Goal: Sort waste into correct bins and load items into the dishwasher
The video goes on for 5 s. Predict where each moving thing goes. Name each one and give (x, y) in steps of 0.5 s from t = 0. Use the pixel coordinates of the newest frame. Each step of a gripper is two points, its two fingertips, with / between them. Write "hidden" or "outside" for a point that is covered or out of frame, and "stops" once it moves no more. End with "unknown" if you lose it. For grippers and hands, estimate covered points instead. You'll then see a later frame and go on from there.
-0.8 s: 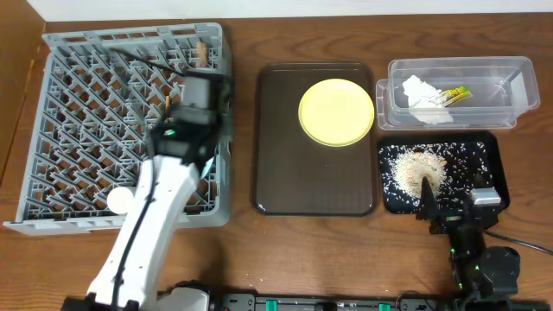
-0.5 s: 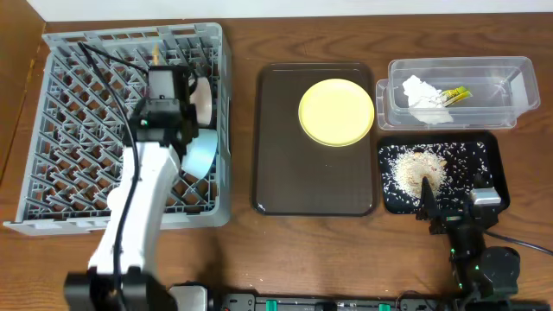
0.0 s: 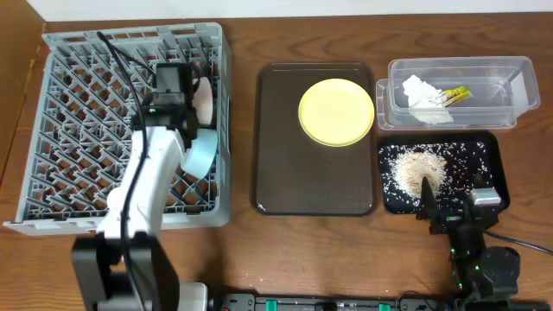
yellow plate: (336, 112) (336, 112) (336, 112) (345, 119) (244, 110) (143, 100) (129, 112) (152, 114) stops
left gripper: (171, 107)/(183, 107) (298, 98)/(298, 124) (309, 111)/(313, 124) (308, 116)/(311, 124) (216, 119)/(221, 127) (124, 122)/(130, 130) (118, 124)/(124, 130) (147, 116)/(163, 119) (163, 116)/(208, 115) (202, 132)/(248, 129) (223, 144)/(270, 140)

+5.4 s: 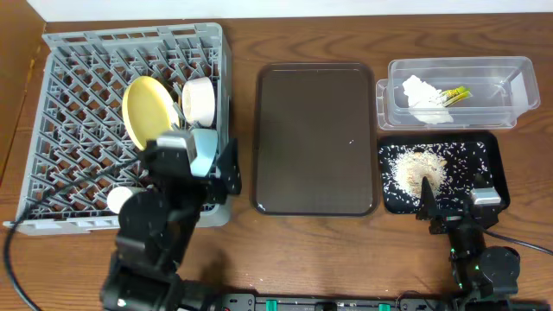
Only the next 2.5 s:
left gripper: (180, 141)/(235, 139) (188, 164)/(237, 164) (192, 177)/(239, 177) stops

